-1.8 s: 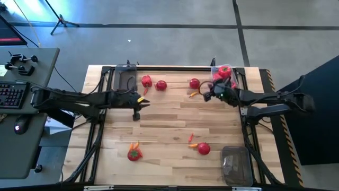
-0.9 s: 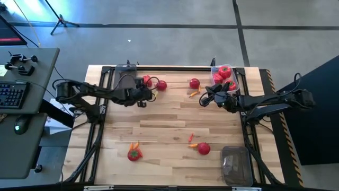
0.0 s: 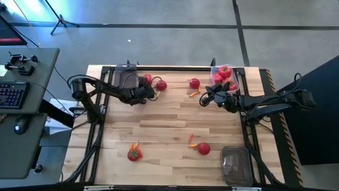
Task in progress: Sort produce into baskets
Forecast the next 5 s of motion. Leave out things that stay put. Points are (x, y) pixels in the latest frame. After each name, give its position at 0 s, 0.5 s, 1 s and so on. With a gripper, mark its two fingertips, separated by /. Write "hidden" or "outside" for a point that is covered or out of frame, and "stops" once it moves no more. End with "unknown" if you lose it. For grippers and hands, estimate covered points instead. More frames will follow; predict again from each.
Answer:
red bell pepper: (147, 80) (148, 78) (152, 81) (159, 96) (163, 106) (163, 109) (164, 111) stops
robot's left gripper: (147, 84)/(147, 85) (148, 83)/(148, 83) (148, 81)/(148, 81) (157, 98)/(157, 98) (158, 106)/(158, 106) (159, 109)/(159, 109) (161, 110)/(161, 110) stops
robot's right gripper: (205, 87)/(205, 87) (204, 88)/(204, 88) (198, 92)/(199, 91) (185, 103)/(189, 95) (168, 111)/(172, 101) (164, 115)/(166, 104) (164, 116)/(165, 105) (164, 116)/(165, 106) (168, 114)/(171, 103) (177, 113)/(178, 111) (173, 118)/(174, 111)

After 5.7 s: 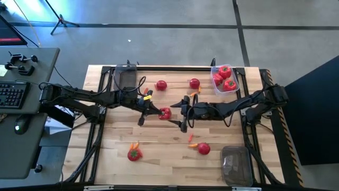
red bell pepper: (165, 114) (166, 113) (168, 112) (170, 110) (187, 97) (208, 83) hidden hidden hidden hidden hidden
robot's left gripper: (162, 113)/(162, 113) (162, 112)/(162, 112) (164, 110)/(164, 110) (166, 109)/(165, 110) (166, 97)/(166, 103) stops
robot's right gripper: (169, 120)/(170, 107) (168, 119)/(169, 106) (168, 120)/(168, 107) (168, 118)/(168, 109) (181, 101)/(185, 94) (212, 83)/(219, 79) (217, 82)/(225, 79) (216, 82)/(226, 79) (215, 83)/(225, 79) (217, 83)/(225, 79) (221, 79)/(222, 79)

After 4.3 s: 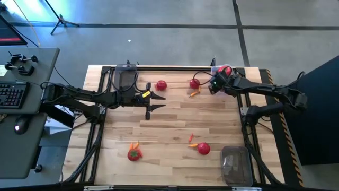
red bell pepper: hidden hidden hidden hidden (224, 77) (225, 77) (224, 79) (224, 81) (221, 81) (219, 82) (218, 84)
robot's left gripper: (166, 100)/(166, 105) (166, 100)/(166, 105) (166, 100)/(166, 105) (165, 100)/(165, 105) (165, 100)/(165, 105) (165, 100)/(165, 105) (165, 101)/(165, 106) (165, 101)/(165, 106) (165, 101)/(165, 106) (163, 102)/(163, 106) (155, 105)/(155, 109)
robot's right gripper: (215, 84)/(226, 79) (221, 80)/(222, 79) (223, 82)/(223, 82) (222, 83)/(222, 83) (223, 87)/(223, 87) (223, 87)/(223, 87) (223, 91)/(223, 91) (225, 94)/(225, 94) (219, 91)/(219, 91) (218, 93)/(218, 93) (212, 97)/(212, 97)

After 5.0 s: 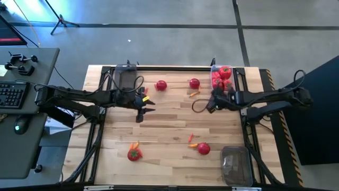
robot's left gripper: (155, 105)/(155, 109) (148, 98)/(150, 102) (148, 89)/(151, 94) (146, 87)/(150, 92) (146, 85)/(149, 90) (145, 85)/(148, 90) (146, 88)/(147, 91) (149, 84)/(149, 84) (133, 76)/(133, 76) (129, 75)/(129, 75) (130, 75)/(131, 76)
robot's right gripper: (212, 97)/(212, 97) (203, 103)/(203, 103) (202, 105)/(202, 105) (202, 105)/(202, 105) (202, 105)/(202, 105) (202, 105)/(202, 105) (202, 106)/(202, 106) (202, 107)/(202, 107) (201, 107)/(201, 107) (199, 105)/(199, 105) (194, 103)/(194, 103)

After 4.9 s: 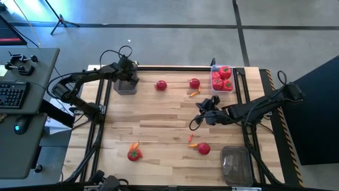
small orange chili pepper: (194, 94) hidden hidden hidden hidden hidden hidden (155, 98) (151, 99) (150, 99) hidden
robot's left gripper: (130, 75)/(131, 76) (130, 73)/(134, 76) (135, 76)/(138, 79) (140, 83)/(143, 87) (142, 86)/(144, 90) (143, 86)/(145, 91) (148, 92)/(149, 97) (152, 97)/(152, 103) (154, 101)/(153, 107) (154, 102)/(154, 103) (153, 94)/(153, 94)
robot's right gripper: (196, 103)/(196, 103) (191, 99)/(195, 96) (192, 98)/(194, 91) (192, 97)/(192, 91) (192, 98)/(191, 92) (191, 96)/(191, 96) (171, 97)/(171, 97) (153, 100)/(153, 99) (150, 99)/(150, 99) (150, 100)/(150, 99) (155, 94)/(157, 86)

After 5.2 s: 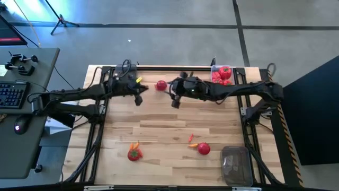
robot's left gripper: (148, 87)/(148, 87) (127, 77)/(127, 77) (127, 74)/(127, 74) (124, 75)/(127, 77) (133, 71)/(133, 71) (138, 69)/(139, 69) (139, 70)/(139, 70) (139, 70)/(139, 70) (141, 72)/(141, 72) (149, 92)/(149, 93) (157, 104)/(156, 108)
robot's right gripper: (165, 91)/(167, 83) (183, 84)/(187, 77) (184, 84)/(188, 77) (187, 86)/(191, 80) (192, 91)/(196, 87) (194, 93)/(199, 90) (196, 90)/(201, 88) (197, 91)/(200, 89) (195, 95)/(195, 95) (179, 105)/(179, 105) (169, 110)/(169, 110)

